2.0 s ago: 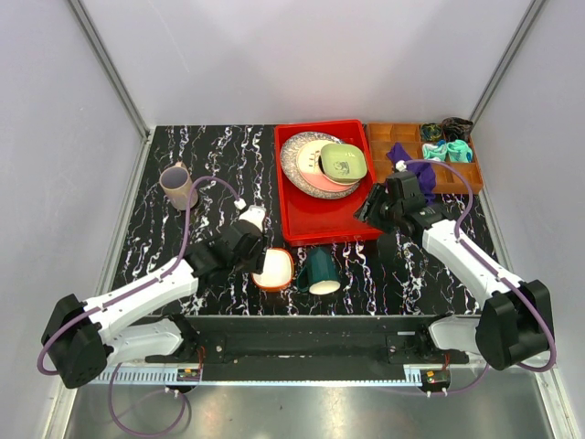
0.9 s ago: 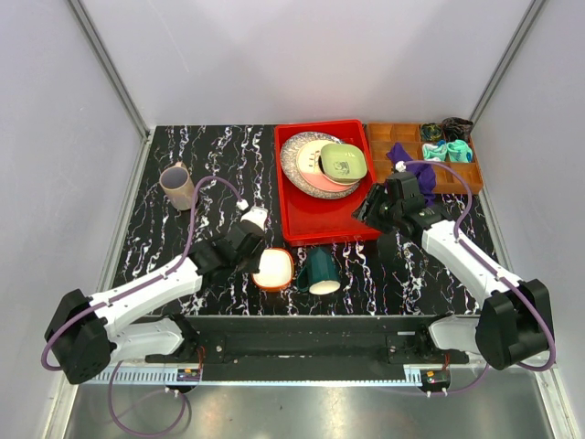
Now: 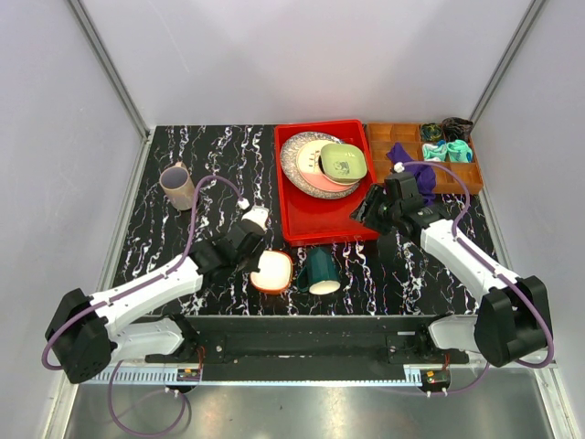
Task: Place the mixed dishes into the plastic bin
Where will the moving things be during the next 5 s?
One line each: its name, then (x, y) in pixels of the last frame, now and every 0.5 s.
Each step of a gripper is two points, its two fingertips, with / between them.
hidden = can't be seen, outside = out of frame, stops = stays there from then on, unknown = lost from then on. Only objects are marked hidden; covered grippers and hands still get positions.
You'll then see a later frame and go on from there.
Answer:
white square bowl: (271, 270) (273, 259) (272, 248) (268, 232) (296, 202) (308, 191) (272, 189) (248, 194) (243, 198) stops
robot's left gripper: (255, 257)/(255, 257) (259, 245)/(259, 245) (254, 234)/(254, 234) (245, 222)/(245, 222) (278, 190)/(278, 190) (305, 179)/(305, 179) (254, 179)/(254, 179) (223, 192)/(223, 192) stops
robot's right gripper: (351, 217)/(364, 223) (351, 218)/(364, 225) (351, 218)/(364, 224) (355, 213)/(368, 220) (370, 210)/(385, 219) (379, 216)/(396, 226) (349, 228)/(365, 232) (281, 262)/(297, 258) (282, 266)/(295, 263) (285, 266)/(294, 264) (292, 265)/(292, 265)

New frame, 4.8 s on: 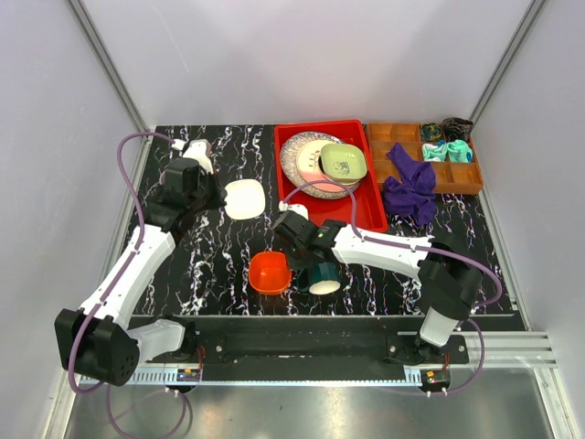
white square bowl: (244, 198) (244, 198) (243, 198) (243, 199) (243, 201) (243, 202) (251, 203) (290, 196) (339, 186) (349, 193) (355, 202)
orange square bowl: (270, 273) (277, 264) (310, 216) (340, 196) (355, 199) (358, 210) stops
robot's left gripper: (224, 192)/(224, 192) (224, 191)/(224, 191) (223, 191)/(223, 191) (223, 192)/(223, 192) (223, 194)/(223, 194) (223, 194)/(223, 194) (225, 196)/(225, 196) (287, 186)/(287, 186) (328, 169)/(328, 169) (338, 177)/(338, 177) (344, 187)/(344, 187)
robot's right gripper: (290, 265)/(291, 265) (297, 256)/(297, 256) (339, 207)/(339, 207) (362, 195)/(362, 195) (377, 197)/(377, 197) (381, 210)/(381, 210) (376, 207)/(392, 210) (399, 188)/(418, 195) (398, 200)/(416, 209) (408, 202)/(427, 212) (407, 208)/(426, 218)

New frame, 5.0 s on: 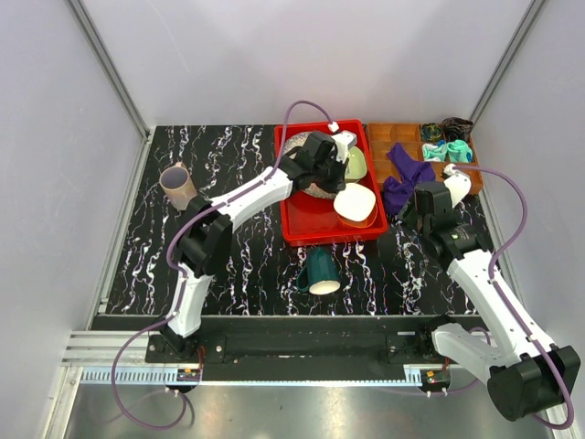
robot's left gripper: (344, 187)/(344, 187) (348, 190)/(348, 190) (347, 195)/(348, 195) (347, 193)/(350, 194) (328, 174)/(335, 177) (280, 229)/(288, 231) (269, 238)/(277, 240) (268, 245)/(276, 246) (270, 245)/(277, 246) (274, 247)/(281, 248) (276, 247)/(283, 248)
robot's right gripper: (407, 208)/(426, 218) (407, 209)/(426, 219) (408, 211)/(427, 221) (408, 211)/(427, 222) (407, 210)/(427, 221) (386, 218)/(408, 226) (345, 241)/(368, 242) (320, 269)/(343, 266) (329, 274)/(353, 272) (332, 281)/(356, 279) (331, 289)/(354, 287)

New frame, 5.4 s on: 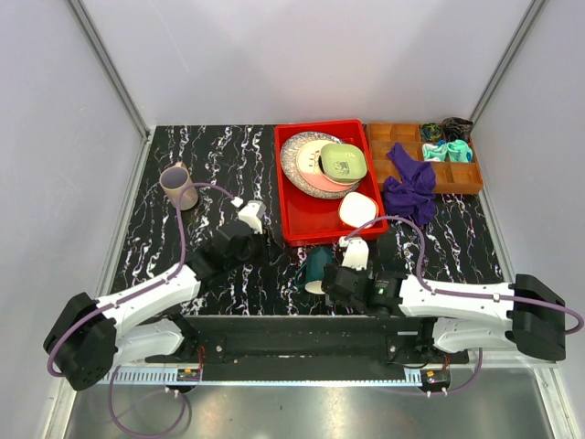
dark green mug: (317, 271) (317, 268) (317, 265) (315, 264) (315, 263) (314, 261) (317, 265) (319, 267) (323, 241) (328, 205) (315, 192)
robot's right gripper: (328, 290)/(352, 288) (325, 284)/(350, 282) (326, 274)/(352, 271) (319, 267)/(345, 262) (321, 261)/(335, 258) (332, 260)/(332, 260) (337, 262)/(337, 262) (340, 266)/(340, 266) (345, 237)/(345, 237) (349, 201)/(349, 201) (333, 187)/(333, 187)

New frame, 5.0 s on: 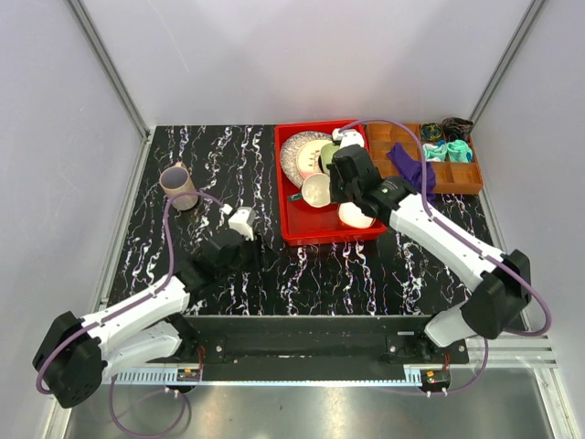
dark green mug: (315, 192) (313, 192) (311, 193) (309, 194) (309, 198) (312, 205) (306, 203) stops
robot's left gripper: (266, 253)/(277, 255) (264, 255)/(275, 256) (264, 255)/(275, 256) (263, 255)/(275, 256) (257, 253)/(269, 254) (258, 250)/(270, 251) (254, 247)/(267, 249) (253, 248)/(266, 250) (253, 248)/(266, 249) (253, 248)/(266, 249) (222, 208)/(242, 205)
robot's right gripper: (334, 188)/(334, 188) (330, 187)/(330, 187) (329, 195)/(329, 195) (327, 194)/(327, 194) (328, 198)/(328, 198) (331, 208)/(331, 208) (323, 208)/(323, 208) (320, 207)/(320, 207) (310, 200)/(317, 204) (310, 192)/(319, 197) (329, 182)/(340, 188)

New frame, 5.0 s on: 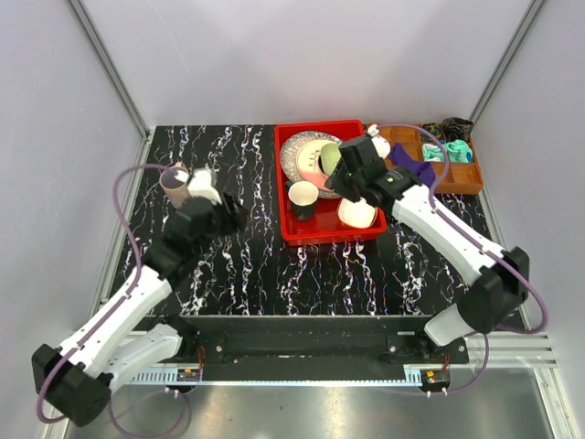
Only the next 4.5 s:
tall pinkish-beige mug: (179, 187) hidden (179, 187) (179, 187) (179, 187) (179, 188) (191, 181) (206, 171) (258, 189) (303, 211)
robot's left gripper: (227, 213)/(247, 211) (203, 168)/(227, 168) (177, 161)/(202, 161) (182, 172)/(205, 172) (184, 180)/(201, 180) (188, 184)/(194, 184) (190, 186)/(191, 186) (193, 169)/(194, 169) (265, 186)/(266, 187) (312, 215)/(313, 217)
robot's right gripper: (327, 182)/(338, 188) (338, 193)/(351, 198) (337, 199)/(350, 203) (335, 200)/(348, 205) (335, 200)/(348, 204) (334, 202)/(347, 207) (335, 202)/(348, 207) (380, 170)/(401, 182) (391, 170)/(414, 184) (392, 175)/(414, 189)

